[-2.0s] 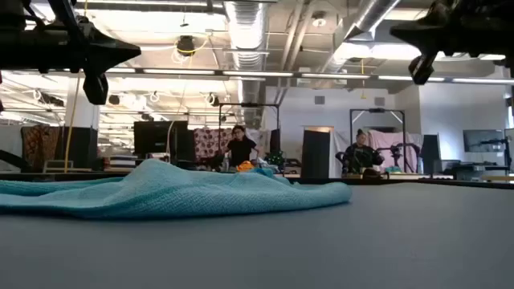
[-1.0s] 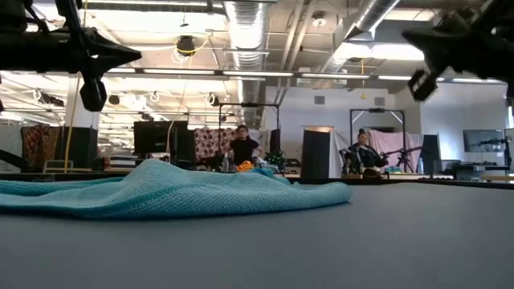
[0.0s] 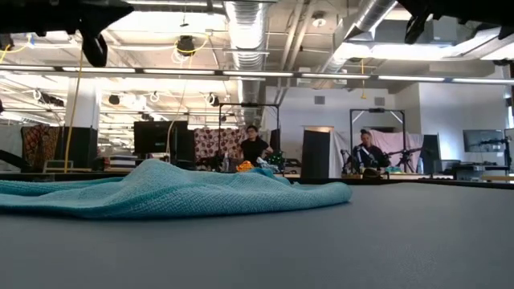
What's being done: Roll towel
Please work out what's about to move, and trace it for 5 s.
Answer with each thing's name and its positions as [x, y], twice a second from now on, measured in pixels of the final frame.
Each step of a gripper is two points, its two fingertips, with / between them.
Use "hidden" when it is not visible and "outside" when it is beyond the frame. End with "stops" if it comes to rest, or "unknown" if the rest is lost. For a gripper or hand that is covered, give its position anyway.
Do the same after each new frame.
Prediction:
teal towel: [173, 194] [173, 194] [173, 194] [173, 194] [173, 194] [173, 194] [173, 195] [177, 189] [184, 174] [179, 176] [173, 184]
robot's left gripper: outside outside [203, 84]/[203, 84] [221, 112]/[221, 112] [240, 130]/[240, 120] [206, 165]/[206, 159] [199, 183]/[197, 184] [197, 181]/[197, 181] [201, 130]/[201, 130] stops
robot's right gripper: outside [375, 59]/[374, 60] [369, 80]/[369, 81] [371, 97]/[371, 98] [379, 102]/[378, 104] [378, 103]/[378, 104] [379, 104]/[379, 105] [370, 105]/[370, 106] [329, 138]/[329, 139] [321, 164]/[321, 165] [317, 165]/[317, 166]

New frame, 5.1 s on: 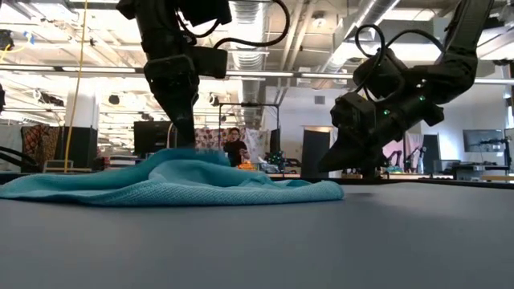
teal towel: [172, 185] [171, 188] [171, 188] [171, 188] [171, 188] [171, 188] [171, 188] [174, 188] [176, 188] [206, 187] [211, 187]
robot's right gripper: [317, 165]/[317, 166] [323, 176]/[323, 177] [318, 186]/[318, 187] [315, 173]/[317, 177] [323, 187]/[325, 191] [325, 183]/[326, 186] [303, 156]/[304, 160] [320, 184]/[322, 190] [320, 184]/[330, 202] [335, 169]/[346, 182] [341, 176]/[354, 186]

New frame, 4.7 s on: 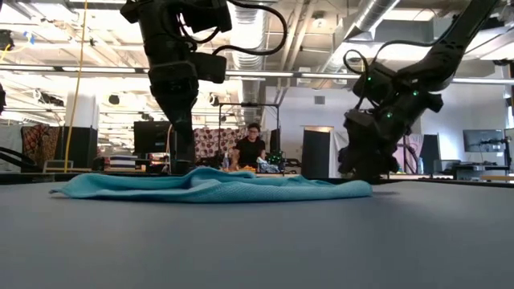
robot's left gripper: [196, 135]/[196, 134] [195, 135]/[196, 134] [195, 135]/[196, 134] [195, 135]/[196, 134] [208, 143]/[209, 141] [211, 158]/[214, 151] [221, 153]/[222, 151] [234, 167]/[235, 169] [238, 161]/[238, 163] [240, 159]/[241, 161] [245, 160]/[247, 161]
robot's right gripper: [339, 169]/[350, 181] [339, 178]/[352, 188] [333, 175]/[346, 186] [336, 178]/[345, 185] stops

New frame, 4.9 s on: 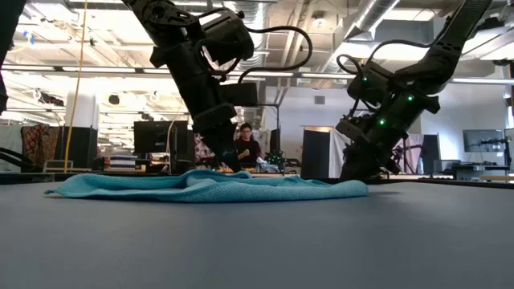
robot's left gripper: [242, 159]/[243, 160] [237, 182]/[238, 184] [243, 168]/[244, 172] [244, 168]/[244, 170] [242, 169]/[242, 169] [239, 172]/[239, 173] [232, 173]/[232, 173] [238, 161]/[238, 161] stops

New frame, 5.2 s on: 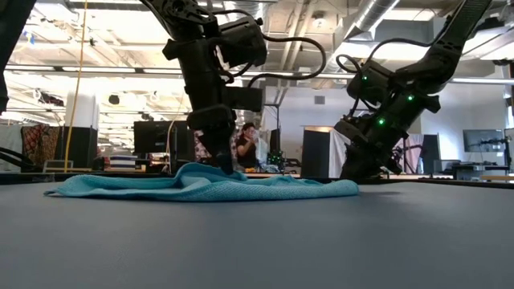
teal towel: [204, 185] [201, 180] [198, 180] [196, 181] [195, 179] [195, 180] [193, 179] [200, 170] [222, 147] [243, 124] [246, 130]
robot's left gripper: [235, 164]/[235, 164] [242, 145]/[242, 145] [217, 148]/[217, 148] [189, 151]/[189, 151] [188, 145]/[188, 145] [187, 146]/[187, 146] [184, 146]/[184, 146] [183, 140]/[183, 140] [190, 81]/[190, 81] [191, 54]/[191, 54] [181, 40]/[181, 40]
robot's right gripper: [339, 181]/[343, 183] [339, 181]/[343, 183] [337, 179]/[341, 182] [330, 172]/[342, 181] [330, 172]/[344, 182] [317, 181]/[331, 191] [323, 188]/[326, 191] [331, 179]/[331, 179] [329, 119]/[330, 119] [324, 77]/[324, 77] [328, 72]/[328, 72]

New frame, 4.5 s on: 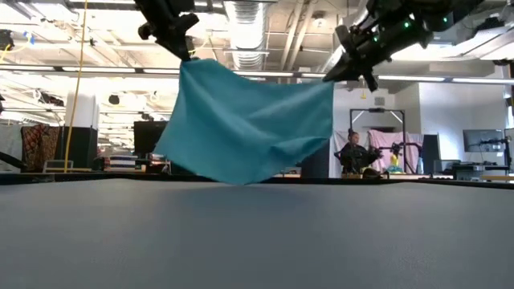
teal towel: [243, 124] [246, 130] [249, 135] [251, 137] [260, 131] [262, 132] [260, 142] [258, 154] [255, 162] [255, 168] [247, 175]
robot's left gripper: [191, 54]/[191, 54] [181, 40]/[181, 40] [174, 53]/[174, 53] [180, 65]/[180, 65] [192, 58]/[192, 58] [176, 66]/[176, 66] [165, 87]/[165, 87] [148, 116]/[148, 116] [154, 115]/[154, 115] [148, 136]/[148, 136] [146, 137]/[146, 137]
robot's right gripper: [324, 77]/[324, 77] [328, 72]/[328, 72] [328, 77]/[328, 78] [332, 83]/[332, 84] [344, 90]/[344, 91] [350, 78]/[351, 79] [365, 97]/[365, 97] [367, 126]/[367, 126] [373, 142]/[373, 142] [375, 141]/[375, 141] [354, 161]/[355, 161]

